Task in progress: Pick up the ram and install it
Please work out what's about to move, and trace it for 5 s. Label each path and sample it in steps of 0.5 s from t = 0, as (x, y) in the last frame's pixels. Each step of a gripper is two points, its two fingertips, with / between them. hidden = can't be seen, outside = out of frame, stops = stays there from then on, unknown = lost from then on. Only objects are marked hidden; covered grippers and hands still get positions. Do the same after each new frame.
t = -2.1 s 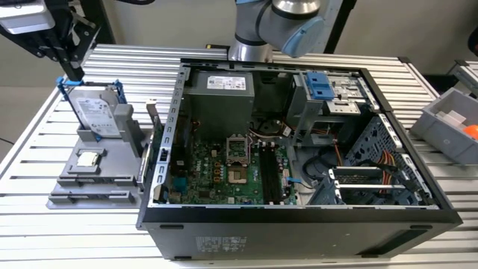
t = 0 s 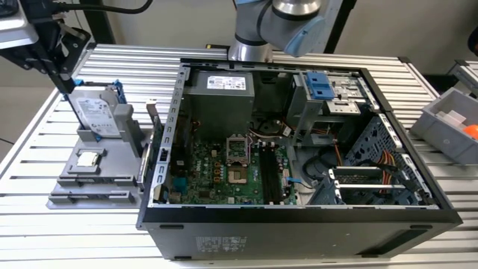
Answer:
gripper: (69, 88)/(69, 88) (66, 92)/(66, 92) (63, 96)/(63, 96) (61, 99)/(61, 99) (59, 102)/(59, 102) (57, 105)/(57, 105) (55, 108)/(55, 108) (53, 111)/(53, 111) (51, 114)/(51, 114) (49, 117)/(49, 117) (48, 118)/(48, 118)

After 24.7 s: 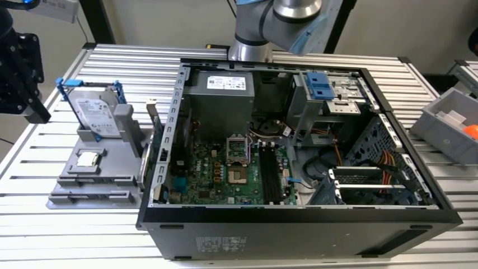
gripper: (41, 119)/(41, 119) (41, 119)/(41, 119) (41, 119)/(41, 119) (48, 89)/(20, 138) (48, 89)/(20, 138) (48, 89)/(20, 138) (48, 89)/(20, 138) (49, 91)/(21, 139) (50, 93)/(23, 141) (52, 95)/(26, 143) (53, 97)/(27, 145)

